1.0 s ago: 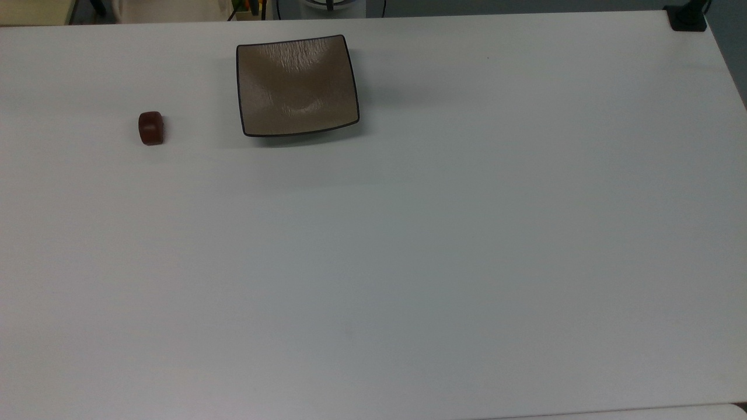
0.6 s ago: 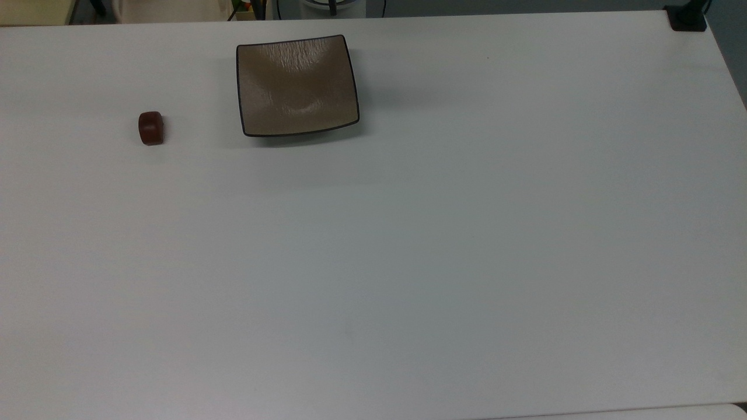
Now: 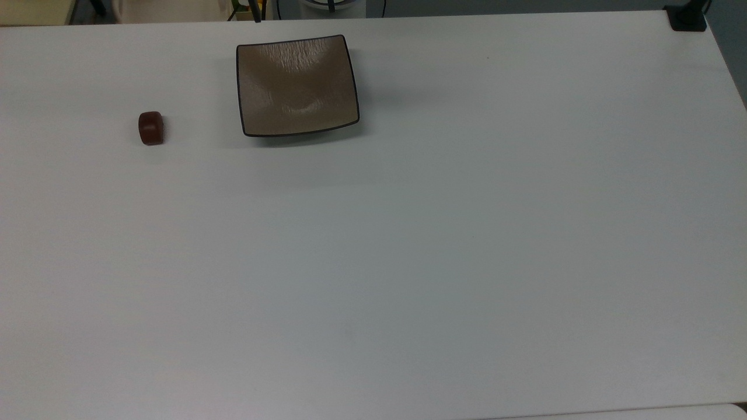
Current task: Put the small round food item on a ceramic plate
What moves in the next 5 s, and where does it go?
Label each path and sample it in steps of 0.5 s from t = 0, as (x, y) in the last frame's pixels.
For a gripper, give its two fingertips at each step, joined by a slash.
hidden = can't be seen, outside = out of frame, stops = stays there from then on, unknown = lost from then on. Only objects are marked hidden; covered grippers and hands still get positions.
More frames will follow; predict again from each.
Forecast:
black two-finger gripper: (258, 21)/(331, 12) (244, 32)/(312, 5) (228, 37)/(296, 10) (184, 50)/(254, 27) (135, 87)/(202, 69) (132, 112)/(193, 97) (132, 125)/(189, 115) (134, 140)/(188, 131) (129, 141)/(181, 134) (139, 134)/(167, 129) (141, 120)/(163, 115)

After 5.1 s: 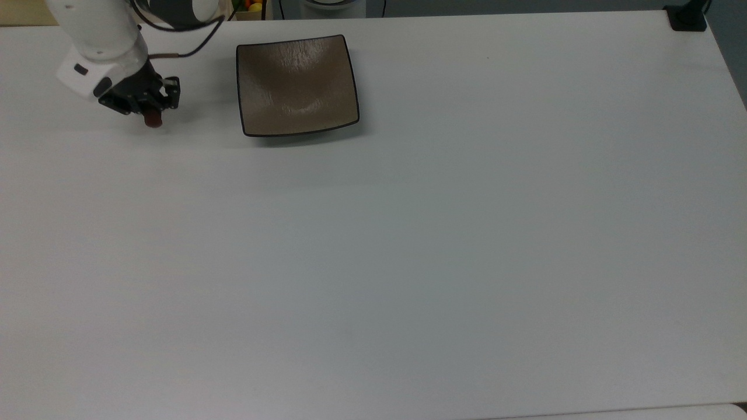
small dark brown food piece: (151, 112) (166, 65) (221, 26) (275, 42) (293, 66) (294, 87) (293, 94) stops
black two-finger gripper: (141, 116)/(162, 111) (156, 68)/(177, 62) (211, 29)/(234, 23) (264, 44)/(287, 41) (283, 69)/(304, 66) (284, 89)/(305, 87) (282, 98)/(306, 95) (270, 103)/(321, 99) (264, 64)/(327, 67) (266, 10)/(340, 14) (272, 11)/(347, 8)

